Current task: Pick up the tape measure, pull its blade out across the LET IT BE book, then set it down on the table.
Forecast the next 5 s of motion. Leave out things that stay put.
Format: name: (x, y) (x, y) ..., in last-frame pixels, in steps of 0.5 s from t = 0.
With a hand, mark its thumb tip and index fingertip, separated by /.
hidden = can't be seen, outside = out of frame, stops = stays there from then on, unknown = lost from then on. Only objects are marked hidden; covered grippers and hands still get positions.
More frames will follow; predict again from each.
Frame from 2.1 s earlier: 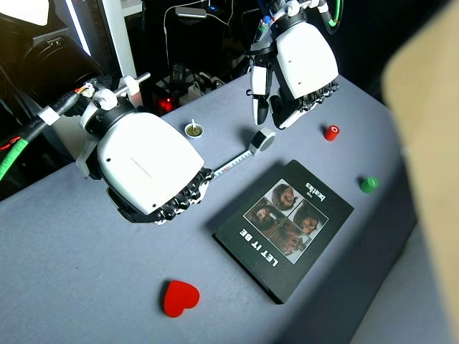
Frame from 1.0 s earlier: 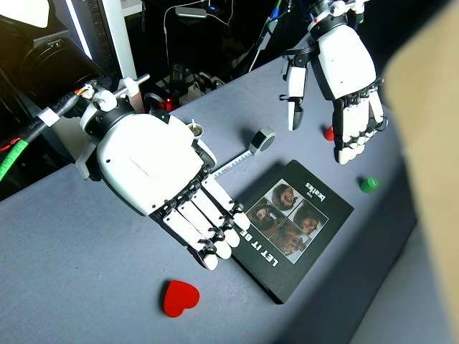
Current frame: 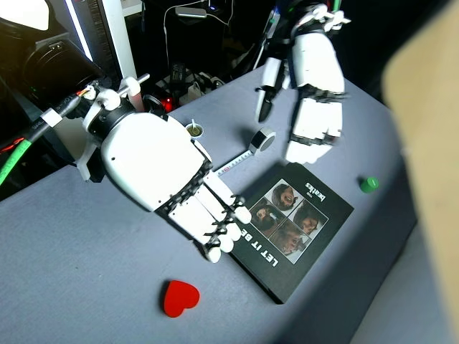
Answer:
grey tape measure: (263, 140) (263, 140) (263, 140) (262, 140) (261, 140) (259, 138) (256, 136) (258, 134) (282, 135) (321, 142) (334, 141)
left robot hand: (209, 165)/(249, 220) (213, 165)/(259, 211) (217, 165)/(270, 202) (217, 165)/(268, 202) (216, 165)/(264, 202) (212, 167)/(254, 207) (209, 169)/(243, 212) (208, 172)/(237, 217) (221, 178)/(244, 219) (233, 188)/(247, 217) (259, 194)/(271, 217)
right robot hand: (260, 121)/(290, 159) (257, 119)/(281, 153) (253, 116)/(273, 146) (254, 122)/(273, 151) (254, 126)/(272, 154) (252, 127)/(266, 151) (250, 128)/(260, 148) (251, 129)/(258, 147) (273, 130)/(280, 151) (311, 136)/(324, 160) (322, 136)/(337, 159)

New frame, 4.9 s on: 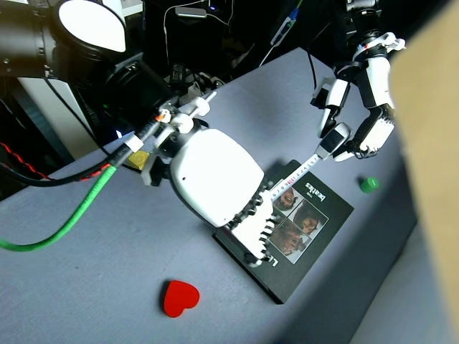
left robot hand: (255, 193)/(266, 217) (273, 195)/(285, 217) (281, 196)/(291, 217) (283, 194)/(293, 214) (285, 193)/(294, 212) (288, 189)/(295, 202) (290, 187)/(296, 195) (286, 196)/(292, 204) (276, 216)/(283, 224) (263, 240)/(271, 249) (252, 264)/(260, 274)

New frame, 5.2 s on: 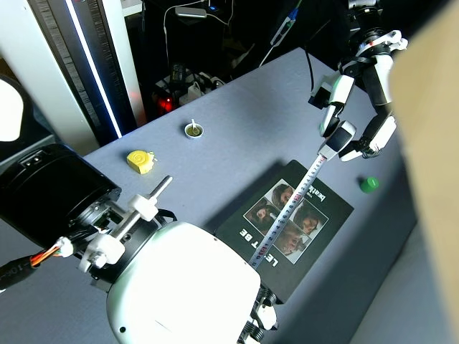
grey tape measure: (337, 140) (336, 140) (340, 141) (343, 143) (359, 152) (356, 151) (349, 153) (350, 154) (350, 154) (346, 151) (335, 139)
left robot hand: (247, 274)/(257, 283) (250, 266)/(258, 274) (251, 242)/(286, 295) (252, 217)/(313, 315) (242, 186)/(301, 272) (240, 185)/(297, 268) (239, 186)/(296, 267) (239, 186)/(296, 266) (239, 186)/(296, 265) (238, 187)/(295, 263) (235, 182)/(291, 255)
right robot hand: (323, 135)/(343, 159) (323, 135)/(341, 159) (326, 137)/(344, 160) (328, 138)/(347, 161) (346, 147)/(364, 168) (344, 146)/(360, 166) (339, 148)/(352, 168) (339, 149)/(353, 169) (339, 149)/(353, 169) (335, 146)/(348, 166) (323, 133)/(336, 155)

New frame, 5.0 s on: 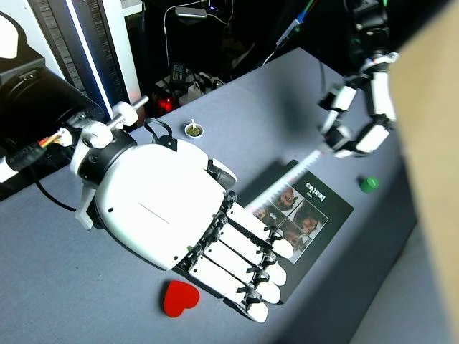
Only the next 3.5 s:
grey tape measure: (335, 139) (303, 122) (294, 127) (287, 135) (288, 142) (293, 150) stops
left robot hand: (235, 182)/(291, 255) (232, 181)/(288, 249) (231, 181)/(288, 249) (231, 180)/(288, 248) (231, 179)/(288, 246) (230, 181)/(282, 244) (223, 192)/(248, 234) (217, 201)/(222, 226)
right robot hand: (323, 133)/(336, 155) (293, 116)/(303, 138) (284, 121)/(293, 142) (279, 128)/(288, 148) (285, 129)/(300, 154) (310, 126)/(337, 156) (330, 148)/(354, 164) (346, 166)/(367, 171)

